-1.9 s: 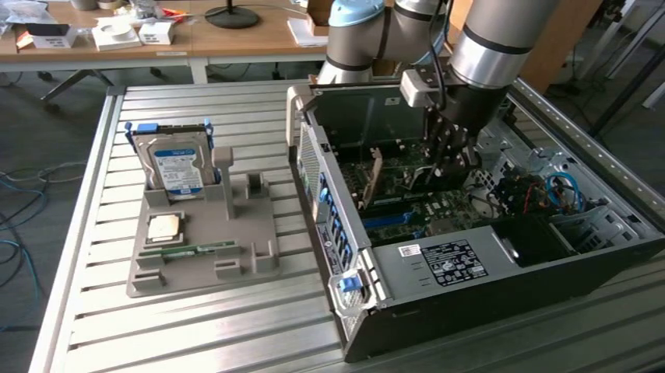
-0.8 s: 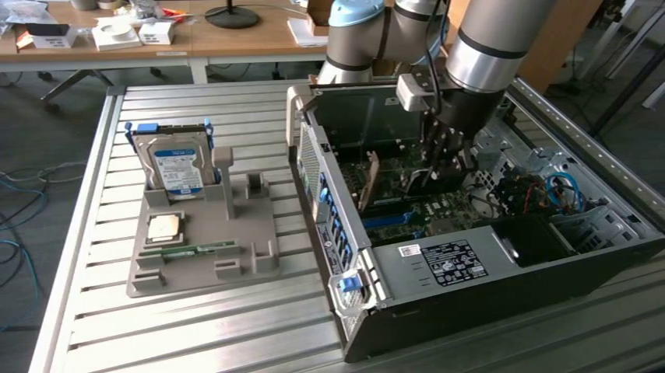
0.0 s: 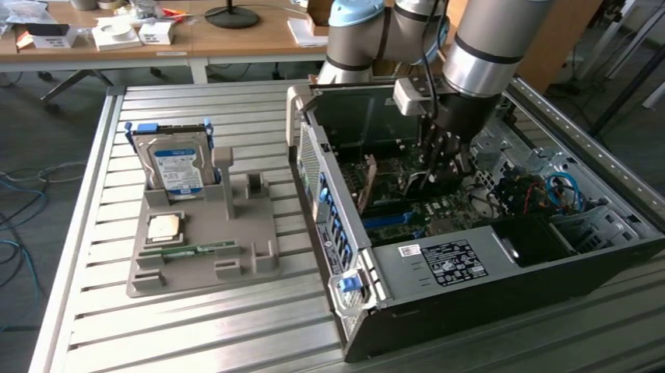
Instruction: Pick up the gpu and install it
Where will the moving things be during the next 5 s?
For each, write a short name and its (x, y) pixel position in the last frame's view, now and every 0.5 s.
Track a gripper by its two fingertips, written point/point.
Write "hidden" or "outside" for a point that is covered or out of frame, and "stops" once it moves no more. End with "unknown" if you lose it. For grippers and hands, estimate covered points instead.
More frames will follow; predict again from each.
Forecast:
graphics card: (410, 189) (409, 190) (407, 191) (406, 192) (405, 194) (404, 195) (402, 197) (401, 198) (400, 198) stops
black robot gripper: (428, 190)/(425, 179) (427, 191)/(424, 180) (425, 192)/(422, 181) (424, 193)/(420, 183) (422, 195)/(419, 184) (420, 196)/(417, 186) (418, 198)/(415, 187) (417, 199)/(414, 189) (415, 199)/(412, 189) stops

